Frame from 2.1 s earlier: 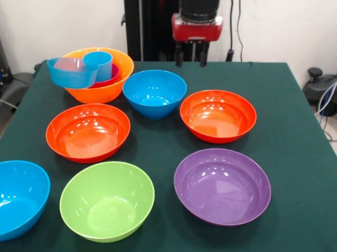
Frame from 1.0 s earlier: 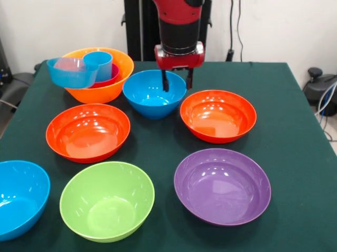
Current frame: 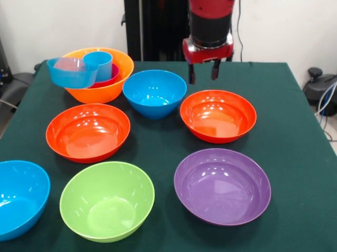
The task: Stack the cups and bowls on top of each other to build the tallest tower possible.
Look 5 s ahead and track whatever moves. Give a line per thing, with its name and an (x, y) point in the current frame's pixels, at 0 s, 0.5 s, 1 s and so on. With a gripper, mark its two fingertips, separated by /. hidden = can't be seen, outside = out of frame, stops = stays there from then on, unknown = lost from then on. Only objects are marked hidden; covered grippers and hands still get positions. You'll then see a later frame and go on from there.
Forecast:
blue bowl: (155, 93) (153, 93) (151, 94) (151, 94) (150, 94) (147, 96) (142, 99) (138, 102) (142, 104) stops
shallow red-orange bowl: (88, 133) (88, 133) (88, 133) (88, 133) (88, 133) (88, 133) (85, 135) (78, 138) stops
small translucent blue bowl: (73, 72) (71, 72) (68, 72) (66, 71) stops
gripper: (214, 78)/(197, 82) (207, 80)/(191, 84) (200, 76)/(185, 78) (198, 77)/(184, 79) (197, 76)/(182, 79) (195, 77)/(181, 79) (192, 81)/(176, 83) (189, 83)/(174, 85) (186, 78)/(170, 79) (182, 73)/(165, 74) (178, 72)/(161, 72)

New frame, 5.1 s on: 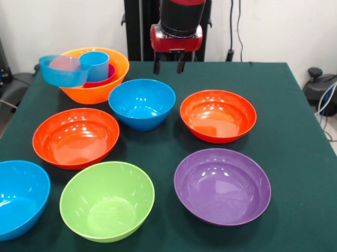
blue bowl: (142, 104) (142, 104) (143, 103) (145, 101) (148, 97) (144, 94) (141, 95) (145, 102) (148, 94) (144, 76) (128, 56)
large orange bowl: (90, 75) (90, 75) (90, 75) (90, 75) (90, 75) (86, 73) (82, 72) stops
gripper: (179, 73)/(162, 73) (177, 77)/(160, 78) (174, 81)/(159, 83) (177, 89)/(162, 91) (178, 90)/(164, 93) (173, 91)/(169, 92) (173, 91)/(170, 91) (174, 89)/(174, 89) (180, 81)/(180, 81) (176, 62)/(176, 62) (163, 43)/(163, 43)

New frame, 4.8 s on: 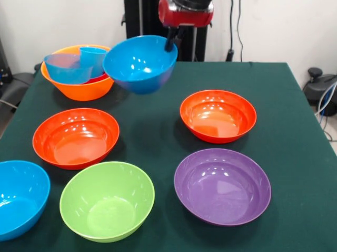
blue bowl: (141, 64) (108, 43) (64, 24) (73, 26) (87, 31) (96, 32) (95, 31) (94, 31) (91, 31) (85, 32) (82, 34)
gripper: (174, 52)/(174, 52) (149, 35)/(149, 35) (101, 16)/(101, 16) (100, 15)/(100, 15) (118, 25)/(118, 25) (127, 26)/(127, 26) (125, 24)/(125, 24) (124, 24)/(124, 24) (123, 24)/(123, 24) (115, 22)/(115, 22) (110, 24)/(110, 24)

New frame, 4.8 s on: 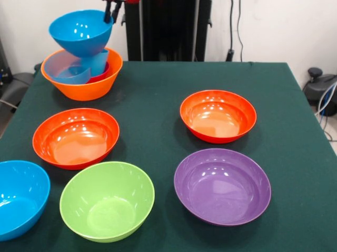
blue bowl: (82, 33) (82, 36) (87, 36) stops
gripper: (112, 23)/(112, 23) (112, 25)/(106, 24) (118, 27)/(103, 25) (117, 28)/(102, 26) (115, 26)/(99, 23) (121, 4)/outside outside (186, 3)/(169, 2) (201, 20)/(184, 20) (201, 37)/(183, 37) (199, 56)/(181, 57)

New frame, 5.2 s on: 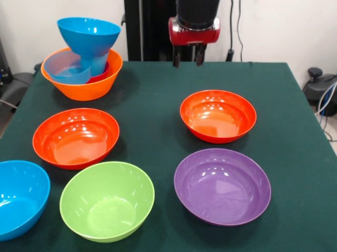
shallow red-orange bowl: (218, 116) (218, 116) (218, 116) (218, 116) (215, 111) (213, 106) (211, 105) (214, 107) (214, 107) (219, 110) (230, 119)
gripper: (198, 64)/(181, 65) (202, 80)/(185, 82) (205, 91)/(188, 93) (201, 101)/(185, 102) (197, 107)/(181, 108) (185, 113)/(185, 113) (184, 113)/(184, 113) (188, 113)/(179, 113) (190, 113)/(174, 114) (193, 114)/(177, 115) (204, 111)/(188, 114)

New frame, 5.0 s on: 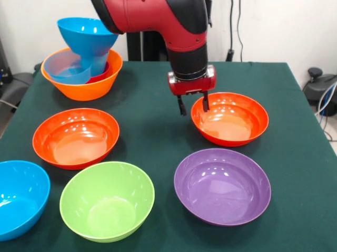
shallow red-orange bowl: (230, 119) (237, 120) (242, 120) (250, 112) (242, 112) (210, 69) (197, 17) (175, 1) (141, 3) (119, 1) (112, 0)
gripper: (204, 111)/(188, 114) (220, 109)/(203, 112) (223, 108)/(207, 111) (218, 112)/(215, 113) (211, 107)/(209, 108) (185, 66)/(185, 66) outside outside outside outside outside

